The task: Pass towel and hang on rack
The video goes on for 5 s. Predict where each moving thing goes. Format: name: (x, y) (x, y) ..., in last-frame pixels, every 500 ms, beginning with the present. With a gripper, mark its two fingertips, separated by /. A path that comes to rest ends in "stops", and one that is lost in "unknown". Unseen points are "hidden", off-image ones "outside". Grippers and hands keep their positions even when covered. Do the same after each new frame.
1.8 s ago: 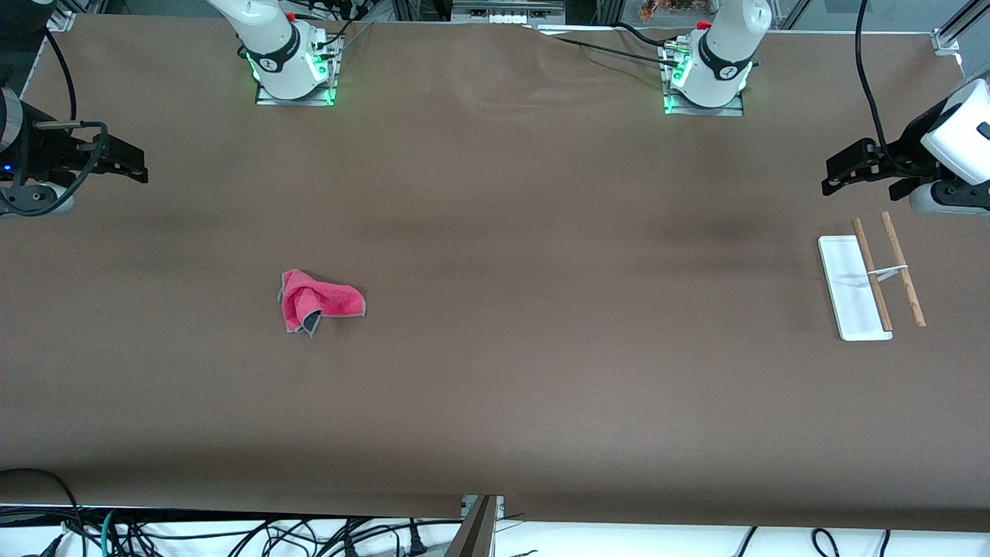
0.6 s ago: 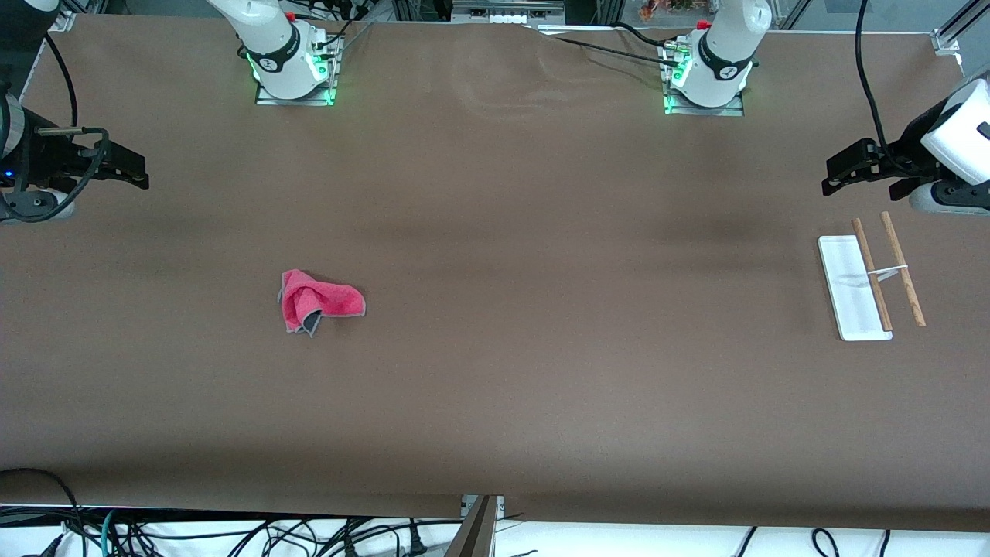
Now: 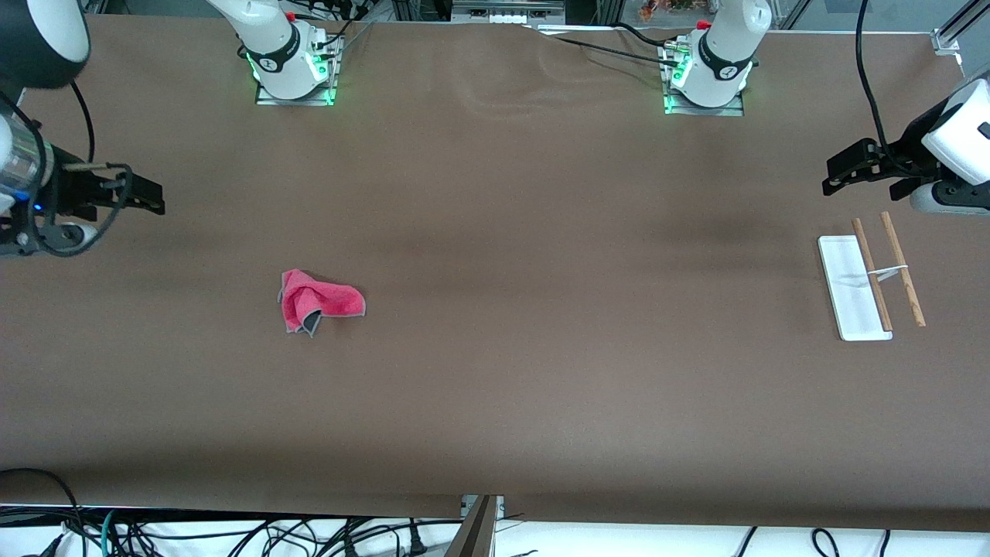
pink towel: (319, 300) (319, 300) (319, 300) (319, 300) (319, 300) (319, 300) (319, 300) (345, 320) (389, 336) (446, 305) (489, 276)
robot's right gripper: (97, 215)/(160, 209) (133, 262)/(189, 255) (223, 330)/(271, 319) (267, 356)/(310, 344) (272, 352)/(314, 340) (274, 338)/(314, 327) (293, 325)/(302, 322) (311, 332)/(312, 332) (385, 309)/(386, 308) (448, 282)/(449, 281) (491, 254)/(492, 253)

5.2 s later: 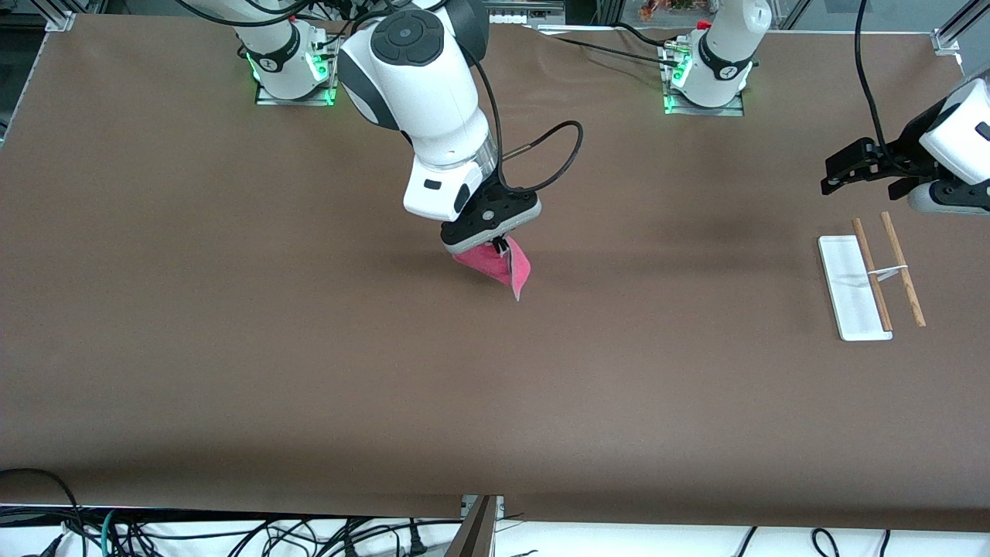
pink towel: (498, 263) (512, 259) (524, 249) (535, 238) (542, 231) (544, 227) (536, 226) (532, 228) (532, 228) (536, 227) (565, 238)
robot's left gripper: (825, 187)/(887, 192) (757, 224)/(813, 233) (710, 241)/(756, 263) (684, 238)/(713, 278) (626, 243)/(638, 288) (590, 241)/(598, 286) (574, 231)/(579, 276) (565, 226)/(569, 270) (559, 235)/(560, 257) (562, 246)/(562, 247) (600, 243)/(600, 244)
robot's right gripper: (498, 249)/(499, 248) (523, 231)/(524, 231) (549, 213)/(550, 212) (556, 210)/(556, 210) stops

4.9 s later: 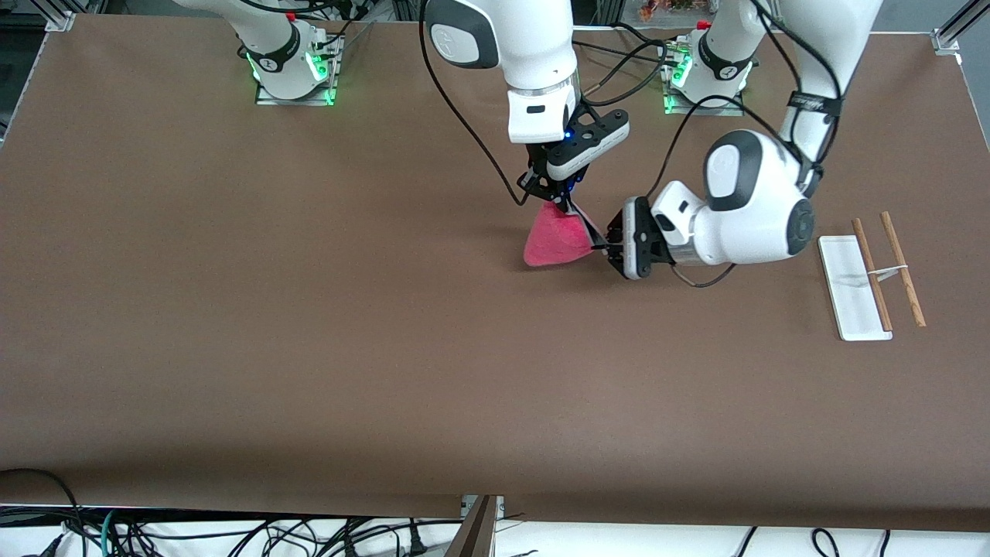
pink towel: (558, 237) (616, 246) (676, 255) (747, 252) (829, 254) (892, 269) (918, 272) (925, 269) (901, 269) (892, 269) (891, 269)
robot's left gripper: (595, 245)/(595, 245) (643, 225)/(644, 226) (695, 219)/(695, 220) (758, 220)/(758, 221) (841, 229)/(841, 230) (903, 245)/(903, 246) (941, 245)/(941, 246) (955, 242)/(955, 243) (942, 235)/(950, 258) (966, 244)/outside (959, 222)/outside
robot's right gripper: (563, 209)/(564, 208) (542, 226)/(562, 214) (517, 239)/(564, 211) (455, 286)/(507, 265) (386, 314)/(440, 302) (288, 325)/(346, 322) (151, 275)/(215, 283) (87, 243)/(156, 254) (61, 227)/(132, 235) (64, 190)/(131, 198) (61, 190)/(128, 193)

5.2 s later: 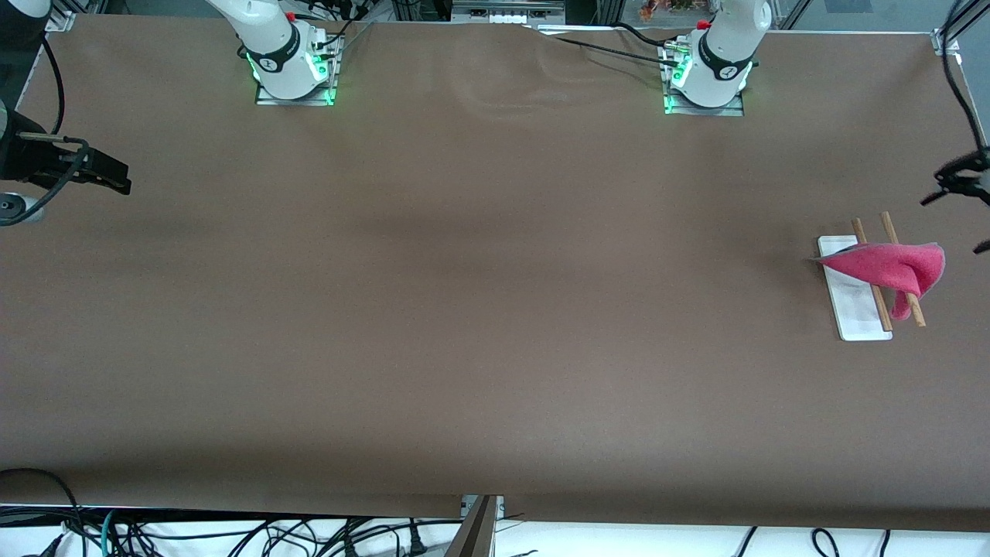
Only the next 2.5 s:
robot's left gripper: (926, 203)/(975, 247) (841, 150)/(903, 161) (820, 141)/(880, 143) stops

